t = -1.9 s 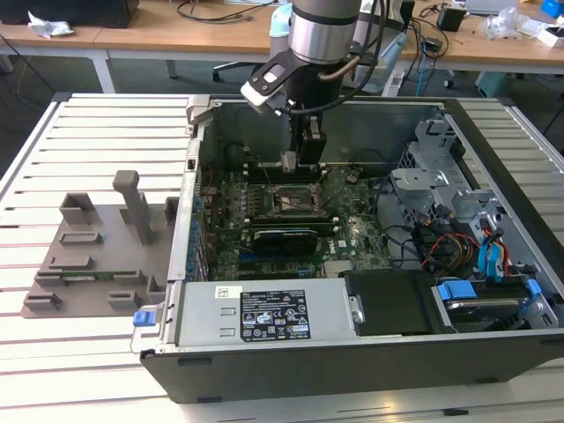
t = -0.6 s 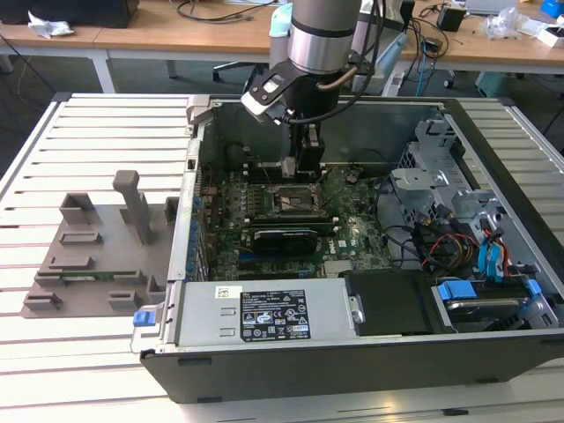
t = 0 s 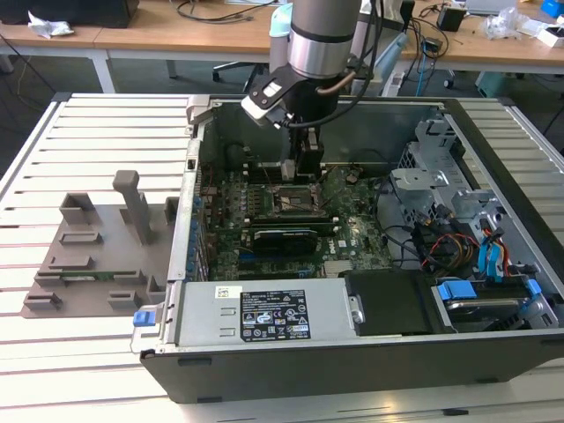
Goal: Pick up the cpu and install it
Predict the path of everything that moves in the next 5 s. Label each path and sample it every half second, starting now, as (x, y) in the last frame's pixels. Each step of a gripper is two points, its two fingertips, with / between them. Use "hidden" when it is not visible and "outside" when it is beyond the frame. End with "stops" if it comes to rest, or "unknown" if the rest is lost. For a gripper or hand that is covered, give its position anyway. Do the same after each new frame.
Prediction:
silver square CPU: (295, 170) (295, 171) (294, 173) (294, 174) (294, 175) (294, 177) (294, 179) (293, 181) (293, 182) stops
gripper: (298, 188)/(294, 169) (298, 189)/(294, 170) (297, 191)/(294, 172) (297, 192)/(293, 173) (297, 193)/(293, 174) (297, 195)/(293, 176) (296, 197)/(293, 178) (296, 199)/(292, 180) (296, 200)/(292, 181) stops

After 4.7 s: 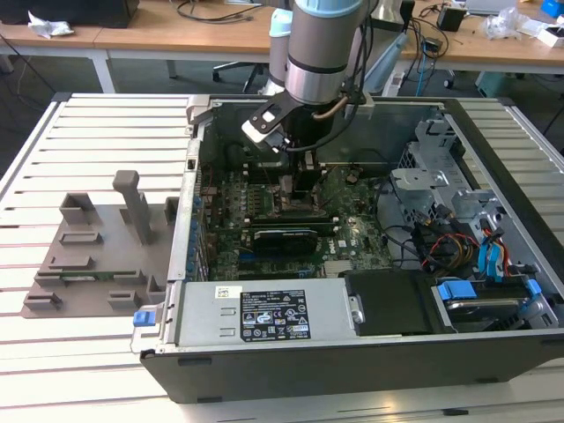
silver square CPU: (293, 184) (293, 186) (294, 188) (294, 191) (294, 194) (294, 196) stops
gripper: (296, 202)/(292, 184) (295, 204)/(292, 186) (295, 206)/(292, 188) (296, 209)/(293, 190) stops

